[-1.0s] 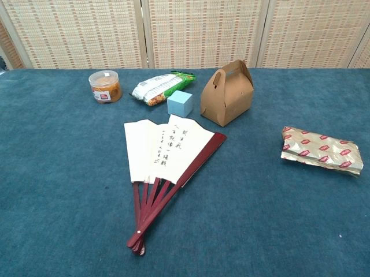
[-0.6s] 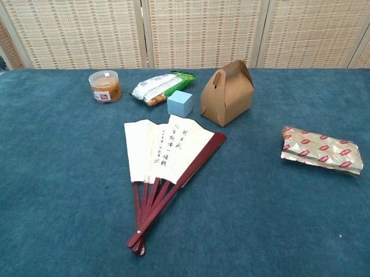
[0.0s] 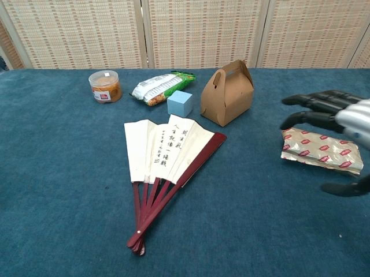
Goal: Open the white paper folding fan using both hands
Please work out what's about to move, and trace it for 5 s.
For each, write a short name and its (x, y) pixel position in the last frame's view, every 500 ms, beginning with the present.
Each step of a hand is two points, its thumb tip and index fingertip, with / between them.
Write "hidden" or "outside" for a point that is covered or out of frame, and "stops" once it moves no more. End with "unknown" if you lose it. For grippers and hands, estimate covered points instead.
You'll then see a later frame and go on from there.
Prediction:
white paper folding fan: (163, 164) (163, 164) (163, 164) (161, 163) (153, 148) (133, 121) (91, 103) (72, 100) (69, 104) (84, 97) (102, 80)
left robot hand: outside outside outside outside outside outside (46, 139)/(38, 115) (68, 142)/(62, 115) (73, 131)/(64, 115) (63, 124)/(57, 116) (44, 115)/(35, 114)
right robot hand: (323, 188)/(282, 128) (235, 182)/(214, 150) (198, 183)/(186, 158) (190, 176)/(184, 161) (178, 153)/(174, 143) (155, 114)/(153, 105) (129, 89)/(129, 79) (100, 85)/(101, 75) (91, 88)/(93, 76) (99, 76)/(101, 63) (141, 54)/(142, 41)

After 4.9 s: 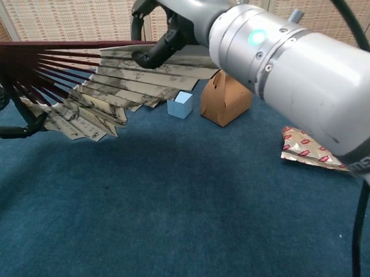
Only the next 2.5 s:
white paper folding fan: (98, 80) (127, 83) (152, 98) (179, 122) (203, 155) (211, 172)
left robot hand: (45, 115)/(36, 117) (37, 114)/(31, 104) (25, 119)/(27, 104) (8, 132)/(19, 107) (1, 124)/(9, 94) outside
right robot hand: (135, 55)/(136, 42) (178, 61)/(179, 48) (216, 95)/(218, 82) (248, 131)/(250, 117) (321, 174)/(273, 127) (362, 189)/(308, 115)

